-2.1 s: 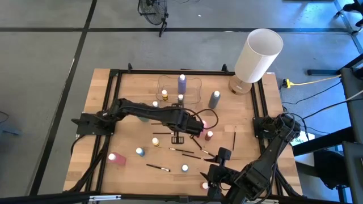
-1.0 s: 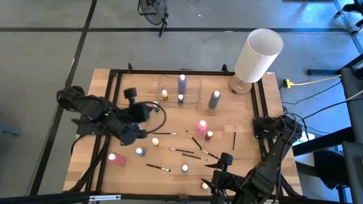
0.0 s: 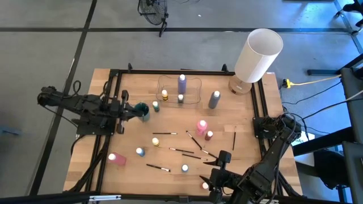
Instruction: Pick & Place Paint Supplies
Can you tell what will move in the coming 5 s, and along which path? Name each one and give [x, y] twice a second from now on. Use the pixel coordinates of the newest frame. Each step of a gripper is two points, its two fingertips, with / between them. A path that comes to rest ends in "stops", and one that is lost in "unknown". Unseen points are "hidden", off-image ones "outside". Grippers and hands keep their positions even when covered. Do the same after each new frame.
black paintbrush: [143, 114] [141, 110] [139, 106] [141, 107] [142, 108] stops
robot's left gripper: [144, 113]/[144, 113] [142, 108]/[142, 108] [138, 101]/[138, 101] [140, 101]/[140, 101] [143, 104]/[143, 104] [142, 102]/[142, 102] [142, 102]/[143, 104] [140, 98]/[142, 102] [139, 97]/[143, 104] [140, 101]/[141, 109] [141, 105]/[140, 112]
robot's right gripper: [200, 175]/[204, 163] [200, 174]/[204, 161] [198, 170]/[202, 158] [198, 170]/[202, 158] [198, 170]/[202, 158] [197, 169]/[201, 157] [197, 169]/[201, 157] [198, 168]/[202, 156] [197, 171]/[201, 159] [199, 162]/[204, 151] [198, 133]/[207, 126]

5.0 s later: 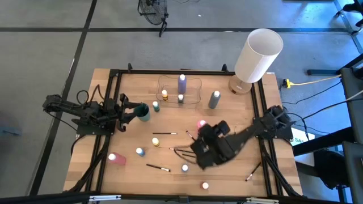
bright pink paint bottle: [201, 127] hidden hidden hidden hidden hidden hidden hidden [199, 108] [193, 94] [194, 88]
robot's right gripper: [198, 133]/[207, 126] [197, 124]/[205, 119] [199, 126]/[208, 120] [198, 125]/[207, 120] [199, 125]/[207, 120] [200, 125]/[205, 122] [202, 124]/[206, 121] [198, 122]/[202, 118] [193, 100]/[197, 97] [195, 83]/[199, 81] [197, 79]/[201, 78]

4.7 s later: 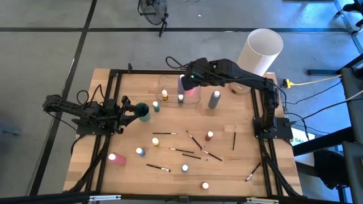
robot's right gripper: [194, 78]/[198, 77] [197, 80]/[202, 79] [194, 79]/[199, 78] [194, 79]/[198, 78] [195, 81]/[199, 80] [193, 81]/[198, 80] [193, 82]/[197, 81] [192, 83]/[198, 81] [188, 83]/[196, 81] [186, 82]/[195, 79] [197, 106]/[206, 102]

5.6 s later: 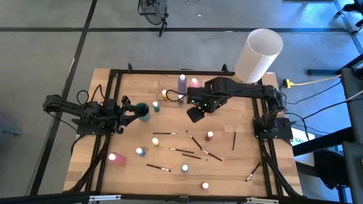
robot's right gripper: [198, 115]/[207, 110] [224, 119]/[233, 116] [236, 133]/[246, 132] [230, 129]/[239, 128] [233, 128]/[241, 127] [231, 128]/[239, 128] [232, 127]/[240, 127] [232, 127]/[240, 128] [233, 127]/[240, 128] [235, 128]/[239, 128] [236, 128]/[237, 128]

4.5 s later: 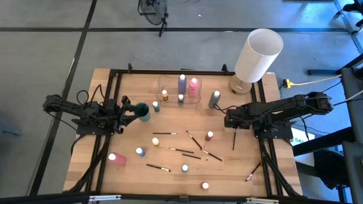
thin black paintbrush: [234, 138] [235, 138] [237, 139] [238, 139] [239, 139] [234, 141] [218, 139] [201, 138] [187, 138] [180, 146] [178, 150]
robot's left gripper: [141, 109]/[139, 116] [141, 109]/[139, 116] [141, 109]/[139, 116] [141, 109]/[139, 116] [141, 109]/[139, 116] [141, 109]/[139, 116] [141, 109]/[139, 116] [140, 107]/[139, 114] [139, 104]/[139, 111] [138, 118]/[134, 125] [146, 126]/[142, 134]
robot's right gripper: [235, 128]/[239, 128] [236, 128]/[237, 128] [236, 128]/[236, 128] [237, 128]/[237, 128] [237, 127]/[237, 127] [231, 128]/[231, 128] [216, 125]/[216, 125] [197, 125]/[197, 125] [184, 132]/[184, 132] [178, 142]/[178, 142] [177, 147]/[177, 147]

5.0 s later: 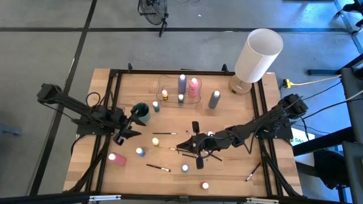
thin black paintbrush: [178, 150] [178, 151] [179, 152] [179, 151] [179, 151] [179, 151] [179, 151] [179, 150] [179, 149] [171, 133] [146, 112]
robot's left gripper: [146, 126]/[142, 134] [166, 135]/[161, 146] [178, 145]/[173, 157] [183, 147]/[179, 159] [184, 147]/[180, 156] [183, 147]/[181, 155] [183, 148]/[182, 152] [182, 150]/[182, 150] [182, 149]/[182, 150] [174, 131]/[174, 131] [149, 108]/[150, 108]
robot's right gripper: [177, 147]/[177, 147] [177, 148]/[177, 148] [178, 150]/[178, 150] [178, 150]/[178, 150] [178, 149]/[178, 149] [178, 149]/[178, 149] [178, 149]/[178, 149] [178, 149]/[178, 149] [179, 153]/[179, 148] [180, 161]/[178, 150] [182, 165]/[180, 154]

